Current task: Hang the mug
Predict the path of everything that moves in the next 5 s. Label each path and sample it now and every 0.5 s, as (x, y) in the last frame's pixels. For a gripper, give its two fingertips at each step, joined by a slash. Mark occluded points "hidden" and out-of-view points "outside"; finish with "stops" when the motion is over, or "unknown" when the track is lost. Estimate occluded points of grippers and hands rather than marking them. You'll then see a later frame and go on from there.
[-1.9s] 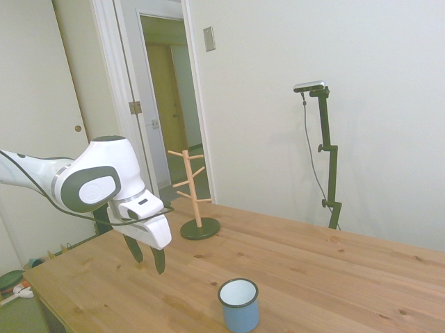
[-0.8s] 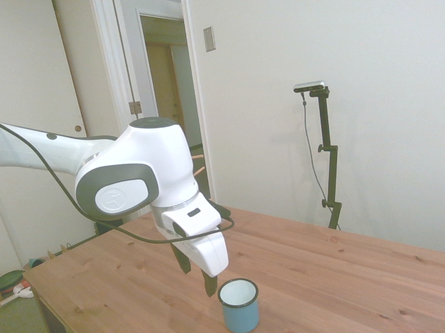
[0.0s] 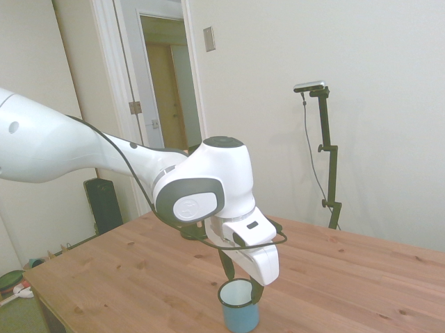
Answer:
blue enamel mug: (240, 306) (238, 304) (238, 304) (237, 303) (236, 303) (236, 298) (241, 291) (247, 241) (243, 196) (223, 175) (208, 175)
gripper: (254, 300)/(232, 278) (257, 307)/(235, 285) (257, 320)/(236, 296) (259, 323)/(237, 299) (255, 318)/(241, 303) (251, 316)/(244, 308) (250, 309)/(250, 309) (263, 263)/(263, 263) (258, 204)/(258, 204) (233, 180)/(233, 180) (220, 180)/(220, 180)

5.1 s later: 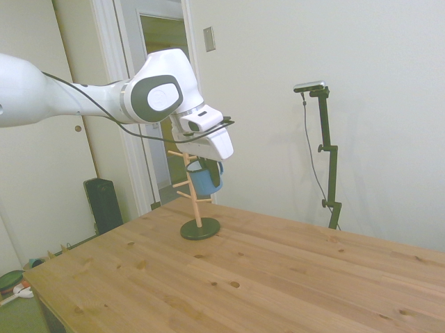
blue enamel mug: (205, 176) (207, 164) (201, 157) (196, 158) (191, 162) (194, 161) (191, 162) (191, 161) (187, 169) (194, 175) (201, 173)
gripper: (218, 183)/(218, 183) (219, 171)/(219, 171) (214, 164)/(214, 164) (210, 163)/(210, 163) (203, 166)/(203, 166) (203, 163)/(203, 163) (202, 167)/(202, 167) (201, 161)/(201, 161) (196, 170)/(196, 170) (194, 175)/(194, 175) (198, 175)/(194, 175)

